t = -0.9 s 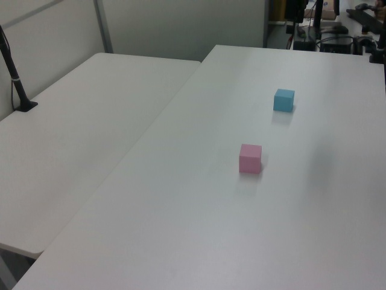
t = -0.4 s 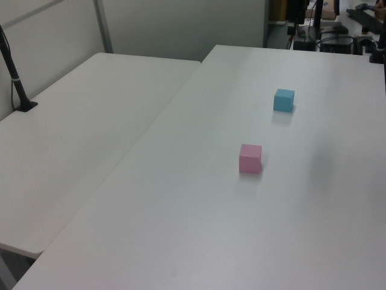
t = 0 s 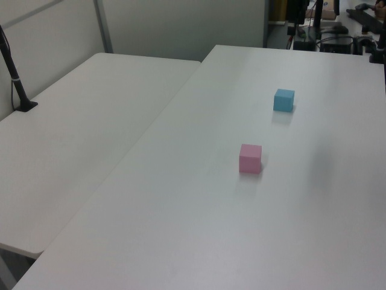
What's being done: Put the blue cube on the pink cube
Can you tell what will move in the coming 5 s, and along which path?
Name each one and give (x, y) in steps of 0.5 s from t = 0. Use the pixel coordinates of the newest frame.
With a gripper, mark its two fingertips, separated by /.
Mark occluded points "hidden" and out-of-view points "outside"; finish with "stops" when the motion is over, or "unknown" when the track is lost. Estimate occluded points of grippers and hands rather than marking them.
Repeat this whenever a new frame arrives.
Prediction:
blue cube: (284, 100) (284, 100) (284, 100) (284, 100) (284, 100) (284, 100) (284, 101) (285, 95) (274, 94) (250, 127) (244, 138)
gripper: (300, 25)/(292, 35) (300, 25)/(292, 35) (304, 20)/(302, 30) (311, 29)/(305, 38) (294, 66)/(287, 76) (292, 82)/(285, 93) (287, 94)/(279, 105) (287, 91)/(283, 98) (276, 89)/(273, 97) (252, 122)/(247, 131) (245, 133)/(240, 142)

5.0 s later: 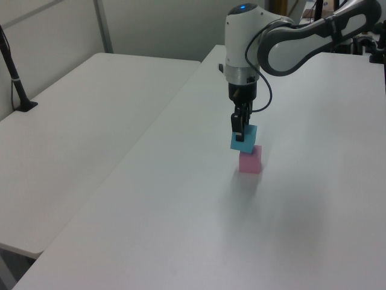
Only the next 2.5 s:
gripper: (245, 133)/(240, 142) (246, 132)/(242, 142) (251, 133)/(246, 149) (255, 110)/(247, 127) (289, 51)/(277, 66) (308, 23)/(299, 35)

